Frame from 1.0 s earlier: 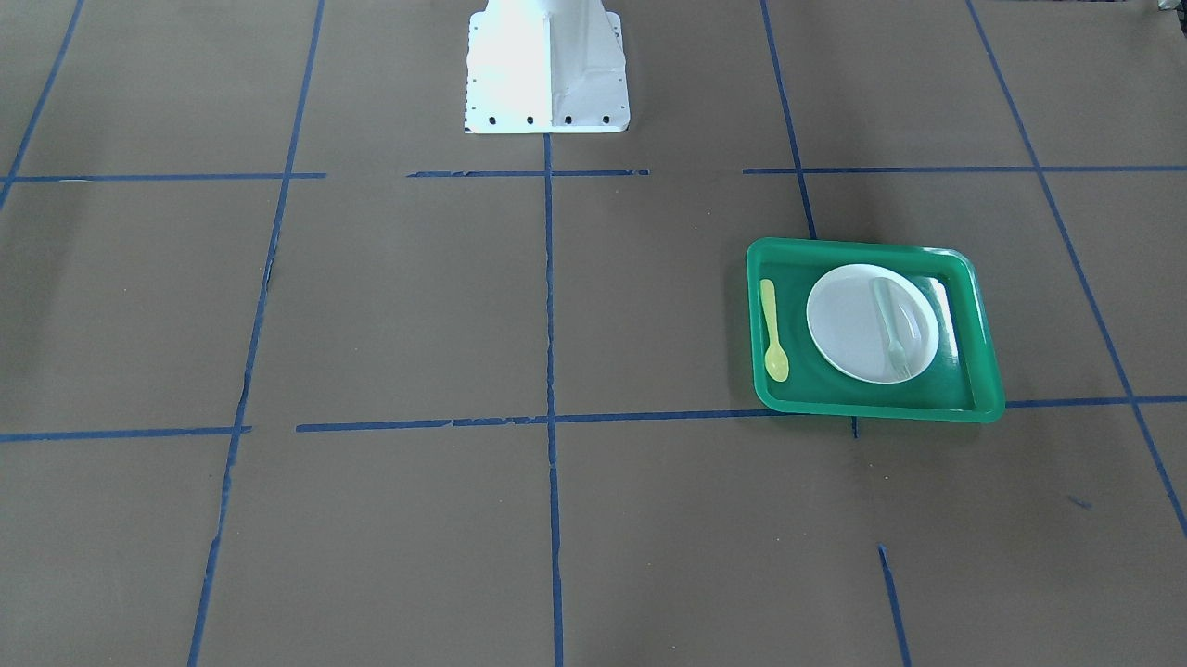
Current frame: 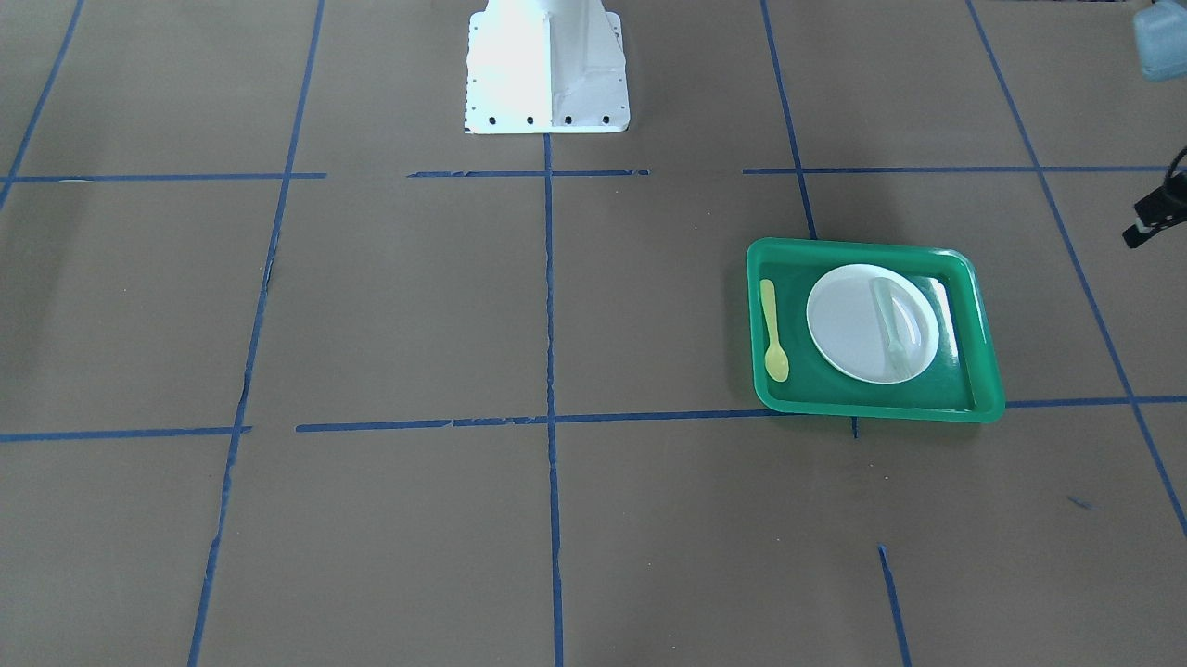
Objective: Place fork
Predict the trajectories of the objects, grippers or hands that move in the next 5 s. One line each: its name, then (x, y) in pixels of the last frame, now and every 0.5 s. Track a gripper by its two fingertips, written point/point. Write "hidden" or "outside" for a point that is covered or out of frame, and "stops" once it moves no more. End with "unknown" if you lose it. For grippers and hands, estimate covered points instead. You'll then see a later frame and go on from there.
pale green plastic fork: (890, 326) (890, 326) (890, 326) (890, 326) (890, 326) (890, 326) (890, 326) (911, 324) (930, 327) (943, 335) (953, 341)
black robot gripper: outside outside outside (924, 313)/(942, 313) (903, 322)/(922, 323) (895, 322)/(911, 323) (888, 322)/(900, 323) (908, 320)/(919, 320) (939, 320)/(951, 322) (971, 322)/(985, 327) (998, 324)/(1013, 332)

